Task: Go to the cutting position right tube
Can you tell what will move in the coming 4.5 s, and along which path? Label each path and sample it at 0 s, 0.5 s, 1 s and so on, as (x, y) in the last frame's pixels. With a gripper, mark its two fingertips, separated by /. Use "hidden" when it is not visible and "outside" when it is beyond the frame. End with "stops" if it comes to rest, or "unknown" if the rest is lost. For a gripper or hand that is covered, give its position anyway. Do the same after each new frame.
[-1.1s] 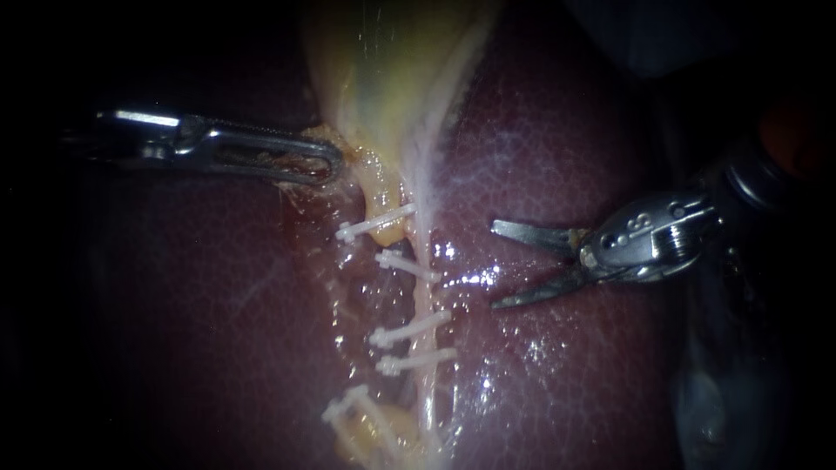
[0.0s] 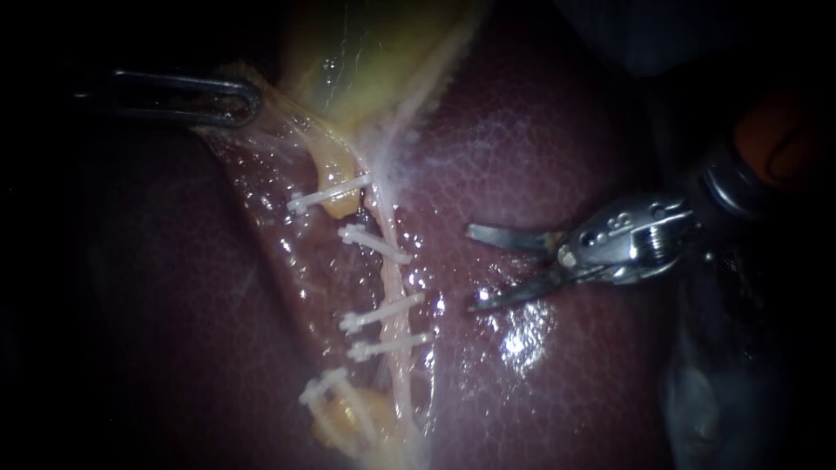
pale pink tube with white clips: (393, 290) (393, 290) (393, 290) (388, 290) (381, 290) (376, 292) (371, 297) (372, 295) (377, 300) (396, 320)
right gripper: (468, 231)/(469, 308) (434, 248)/(425, 306) (409, 262)/(392, 307) (381, 265)/(357, 306) (348, 261)/(329, 294) (314, 267)/(322, 309) (285, 277)/(311, 330) (282, 266)/(306, 321) (285, 265)/(304, 309) (295, 261)/(291, 265)

